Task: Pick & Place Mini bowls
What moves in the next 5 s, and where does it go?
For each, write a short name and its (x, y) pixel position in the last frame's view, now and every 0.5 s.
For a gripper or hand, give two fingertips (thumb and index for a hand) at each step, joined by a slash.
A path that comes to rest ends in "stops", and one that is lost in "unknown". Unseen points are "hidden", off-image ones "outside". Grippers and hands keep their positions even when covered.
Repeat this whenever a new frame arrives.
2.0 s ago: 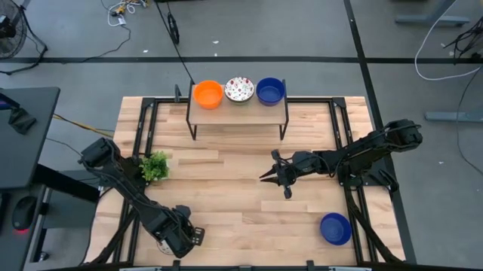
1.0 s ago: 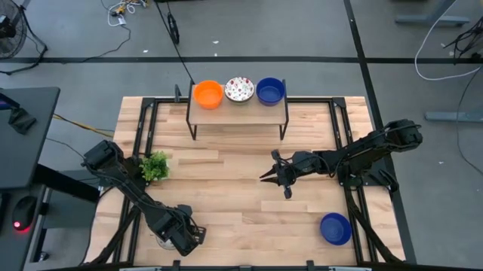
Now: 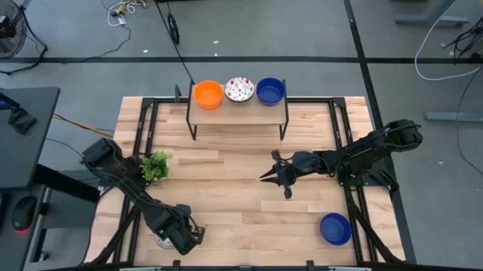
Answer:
white patterned mini bowl: (168, 236) hidden hidden (242, 93) (240, 89) stops
robot's left gripper: (186, 236)/(187, 236) (203, 218)/(204, 219) (237, 158)/(237, 159) (236, 98)/(236, 99) (235, 98)/(235, 98) (233, 97)/(233, 98) (232, 94)/(231, 95) (233, 95)/(233, 96) (234, 94)/(234, 97) (239, 99)/(239, 103) (244, 97)/(244, 98)
robot's right gripper: (261, 180)/(260, 178) (261, 180)/(260, 178) (265, 182)/(264, 180) (269, 183)/(268, 181) (273, 185)/(273, 182) stops

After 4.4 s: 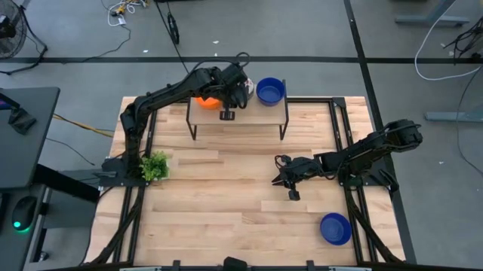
human hand: outside outside outside outside outside (232, 269)/(243, 258) (232, 268)/(243, 255) (229, 267)/(241, 252) (229, 267)/(241, 253) (226, 269)/(236, 259) (222, 269)/(229, 263)
robot's left gripper: (238, 97)/(237, 102) (244, 97)/(244, 98) (243, 98)/(243, 99) (246, 94)/(247, 98) (248, 93)/(248, 94) (261, 85)/(261, 86) (262, 83)/(262, 83) (260, 81)/(260, 81) (259, 84)/(259, 84) (257, 82)/(257, 82) (253, 85)/(253, 85)

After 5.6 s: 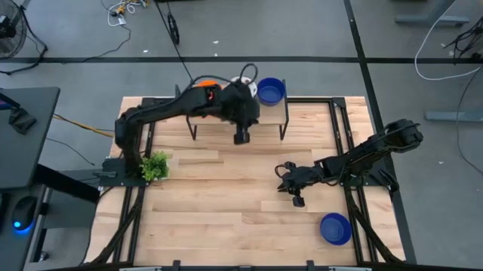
blue mini bowl: (335, 229) (335, 229) (335, 229) (335, 229) hidden hidden hidden (315, 210) (305, 201) (290, 178) (283, 150)
robot's left gripper: (258, 122)/(258, 122) (223, 138)/(223, 138) (207, 159)/(207, 159) (208, 164)/(208, 164) (209, 159)/(209, 160) (209, 156)/(209, 157) (210, 159)/(210, 159) (211, 163)/(211, 163) (213, 165)/(213, 166) (212, 168)/(212, 169) (210, 170)/(210, 171)
robot's right gripper: (278, 191)/(278, 189) (276, 191)/(275, 189) (259, 187)/(259, 184) (292, 207)/(291, 197) (325, 246)/(321, 233) (319, 247)/(323, 236) (319, 237)/(324, 232) (311, 228)/(314, 225) (295, 215)/(296, 213) (293, 188)/(293, 188) (281, 154)/(281, 154)

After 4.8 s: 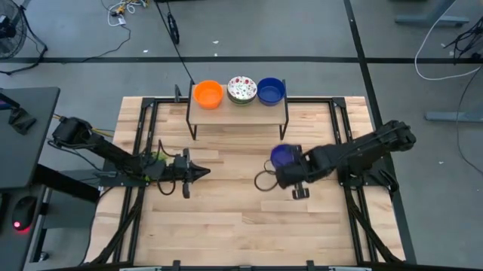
blue mini bowl: (285, 159) (280, 136) (276, 114) (272, 91) stops
robot's left gripper: (211, 171)/(211, 171) (210, 170)/(210, 170) (210, 168)/(210, 168) (210, 166)/(210, 167) (210, 166)/(210, 167) (210, 167)/(210, 168) (210, 167)/(210, 168) (210, 168)/(210, 168) (210, 168)/(210, 168) (210, 157)/(210, 158) (210, 148)/(210, 148)
robot's right gripper: (288, 174)/(288, 174) (273, 114)/(273, 114) (271, 100)/(271, 100) (271, 101)/(271, 99) (265, 98)/(266, 93) (257, 95)/(257, 94) (260, 97)/(260, 96) (266, 95)/(266, 95) (297, 144)/(297, 143) (303, 165)/(303, 165) (306, 167)/(306, 167)

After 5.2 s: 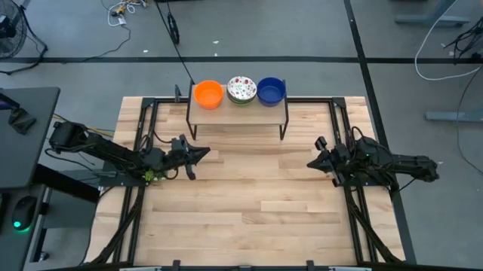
robot's left gripper: (210, 149)/(210, 149) (210, 147)/(210, 148) (198, 143)/(198, 143) (189, 153)/(189, 154) (189, 158)/(189, 158) (190, 167)/(190, 168) (190, 163)/(190, 164) stops
robot's right gripper: (307, 166)/(307, 166) (301, 153)/(301, 153) (301, 154)/(301, 153) (301, 154)/(301, 153) (301, 154)/(301, 153) (301, 154)/(301, 153) (301, 154)/(301, 153) (301, 155)/(301, 154) (301, 155)/(301, 154) (303, 168)/(303, 166) (303, 167)/(303, 166)

